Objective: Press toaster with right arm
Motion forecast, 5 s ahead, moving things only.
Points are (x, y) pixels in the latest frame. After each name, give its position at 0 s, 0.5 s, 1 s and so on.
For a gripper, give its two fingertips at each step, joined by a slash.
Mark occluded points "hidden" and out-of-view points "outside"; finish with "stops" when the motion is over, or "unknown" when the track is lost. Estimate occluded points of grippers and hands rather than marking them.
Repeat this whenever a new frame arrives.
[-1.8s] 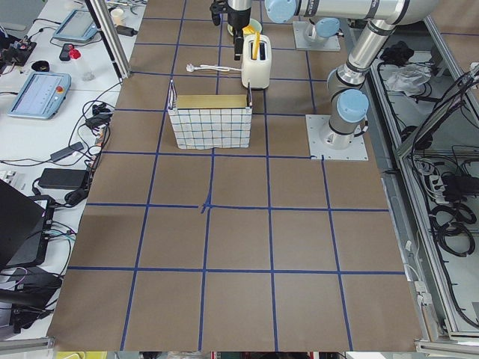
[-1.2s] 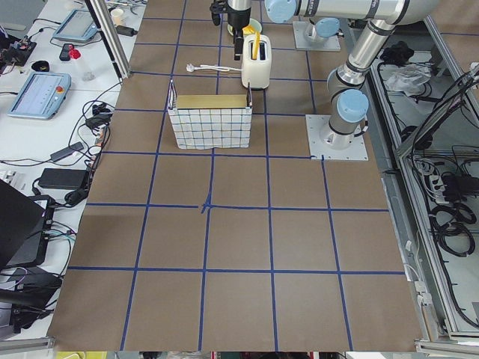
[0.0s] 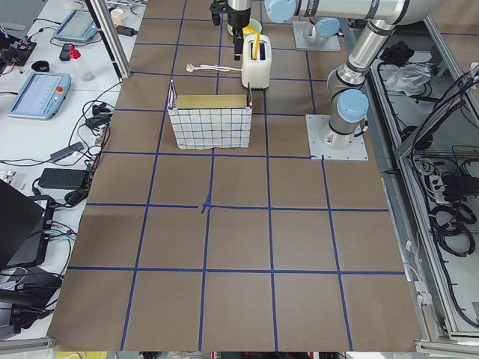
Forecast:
robot's right gripper: outside outside outside (259, 14)/(259, 14) (257, 25)/(257, 25) (253, 30)/(253, 30) (254, 30)/(254, 30) (257, 31)/(257, 31) stops

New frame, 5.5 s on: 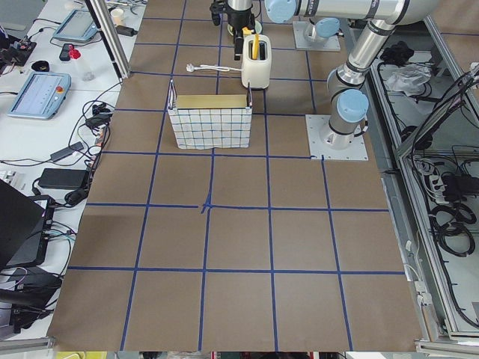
robot's right gripper: (255, 37)/(255, 37) (255, 39)/(255, 39) (258, 43)/(258, 43) (257, 45)/(257, 45) (254, 41)/(254, 41) (248, 27)/(248, 27) (238, 5)/(238, 5) outside outside outside outside

